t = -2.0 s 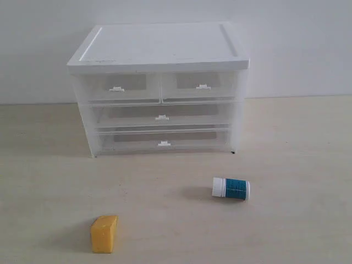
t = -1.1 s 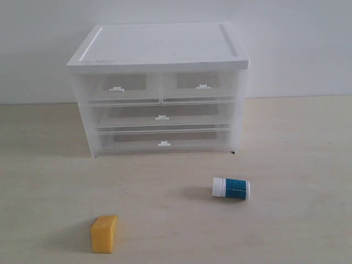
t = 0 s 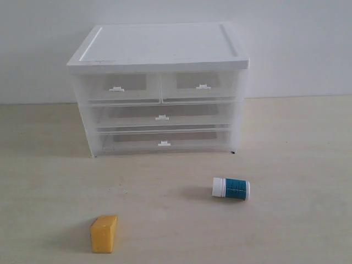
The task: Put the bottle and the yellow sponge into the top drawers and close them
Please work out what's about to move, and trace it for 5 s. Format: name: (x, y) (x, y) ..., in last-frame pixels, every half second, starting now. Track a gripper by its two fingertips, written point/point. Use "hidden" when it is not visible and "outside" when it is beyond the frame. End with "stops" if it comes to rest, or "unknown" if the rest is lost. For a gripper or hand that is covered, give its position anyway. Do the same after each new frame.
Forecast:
robot's left gripper: outside outside (66, 100)/(67, 99) (78, 82)/(79, 81) (91, 89)/(92, 88) (103, 101)/(104, 101) (101, 83)/(102, 83) (102, 83)/(104, 83) (103, 82)/(105, 82) stops

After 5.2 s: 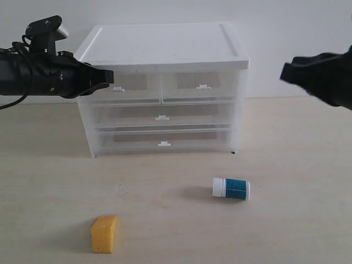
robot's right gripper: (295, 65)/(295, 65) (249, 79)/(249, 78) (221, 100)/(225, 94) (208, 98)/(210, 90) (204, 100)/(207, 79) (208, 100)/(210, 79) (205, 107)/(205, 87) (203, 100)/(204, 81) (203, 90)/(205, 71) (204, 88)/(206, 72) (206, 89)/(207, 73)

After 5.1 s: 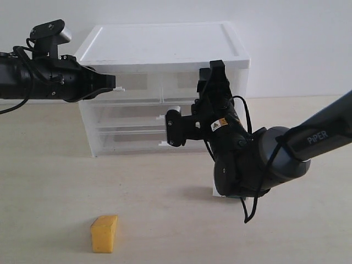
small clear plastic drawer: (199, 86) (201, 87) (204, 89) (207, 92) (210, 96) stops
robot's right gripper: (207, 89)/(208, 73) (209, 89)/(210, 74) (209, 90)/(210, 74) (214, 98)/(214, 83) (212, 106)/(214, 90) (226, 118)/(226, 118) (227, 120)/(227, 120) (247, 90)/(248, 89) (259, 62)/(276, 56) (266, 14)/(299, 5) (190, 17)/(219, 16)

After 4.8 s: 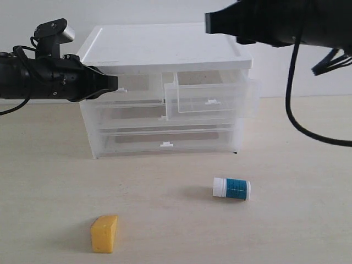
robot's right gripper: (229, 17)/(259, 14) (219, 33)/(246, 30) (290, 13)/(317, 17) (276, 22)/(301, 25) (260, 24)/(284, 24) (256, 13)/(279, 19) (239, 42)/(261, 43) (244, 111)/(263, 100) (239, 168)/(255, 154) (223, 184)/(238, 165) (218, 194)/(232, 171)

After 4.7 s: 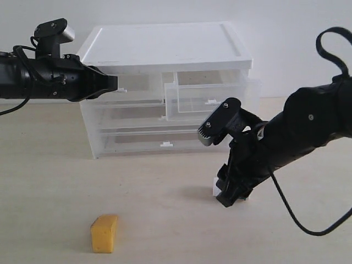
white bottle with teal label: (231, 189) (232, 187) (240, 167) (248, 147) (242, 103) (229, 66) (210, 63) (207, 76) (208, 79) (205, 87) (202, 95)
robot's right gripper: (219, 189)/(235, 167) (218, 200)/(230, 177) (222, 206)/(229, 190) (242, 171)/(247, 153) (241, 119)/(241, 98) (223, 79)/(222, 58) (204, 74)/(203, 55) (201, 86)/(199, 68) (202, 92)/(200, 74) (198, 89)/(197, 71) (193, 83)/(195, 62)

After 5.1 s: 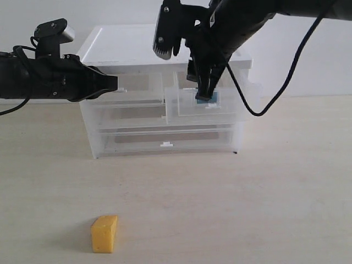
white bottle with teal label: (201, 97) (201, 97) (201, 97) (201, 97) (195, 94) hidden hidden hidden hidden hidden hidden
small clear plastic drawer: (211, 99) (211, 99) (211, 99) (211, 99) (206, 92) (204, 89) stops
robot's right gripper: (190, 79)/(194, 58) (196, 28)/(216, 15) (210, 73)/(234, 66) (211, 110)/(234, 105) (182, 96)/(213, 92) (179, 88)/(208, 83) (191, 82)/(221, 75) (216, 92)/(218, 91) (212, 75)/(212, 74) (208, 85)/(208, 85) (215, 78)/(215, 78)

